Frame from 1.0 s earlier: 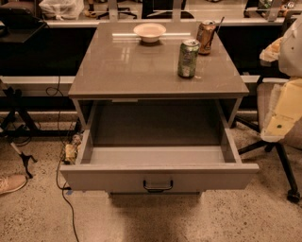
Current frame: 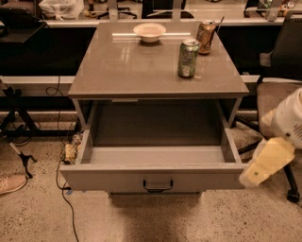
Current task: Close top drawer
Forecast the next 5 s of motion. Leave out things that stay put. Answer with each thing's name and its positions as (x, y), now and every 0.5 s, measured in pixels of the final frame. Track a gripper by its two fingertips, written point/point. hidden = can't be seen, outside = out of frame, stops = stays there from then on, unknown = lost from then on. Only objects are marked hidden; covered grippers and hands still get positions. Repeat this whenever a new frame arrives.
grey top drawer: (158, 141) (158, 141) (158, 141) (158, 141) (158, 139) (158, 132) (158, 132) (157, 124) (157, 116) (157, 112) (156, 109)
robot gripper with yellow fingers: (252, 185)/(243, 180) (236, 204)/(229, 196) (224, 211)/(218, 203) (220, 204)/(215, 197) (213, 190)/(209, 183) (211, 184)/(207, 178) (211, 177)/(207, 169) (205, 161)/(201, 154) (199, 146)/(196, 139) (194, 138)/(191, 131) (190, 132)/(187, 126)

